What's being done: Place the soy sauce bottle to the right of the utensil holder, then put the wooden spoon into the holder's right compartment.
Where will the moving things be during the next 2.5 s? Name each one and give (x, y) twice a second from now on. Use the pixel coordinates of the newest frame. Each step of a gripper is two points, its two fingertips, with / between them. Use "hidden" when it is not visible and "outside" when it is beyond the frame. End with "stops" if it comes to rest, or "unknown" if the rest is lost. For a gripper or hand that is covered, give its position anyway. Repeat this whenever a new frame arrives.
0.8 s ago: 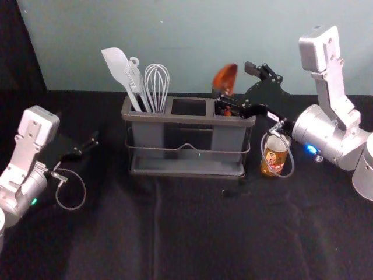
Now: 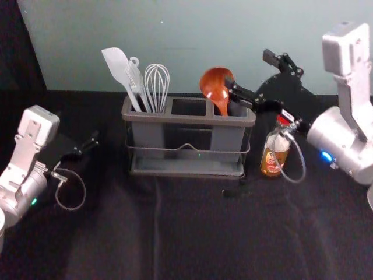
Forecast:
robot's right gripper: (226, 82)/(263, 57) (260, 112)/(303, 90) (275, 154)/(318, 139) (269, 171)/(308, 159) (266, 173)/(305, 160) (266, 173)/(305, 160)

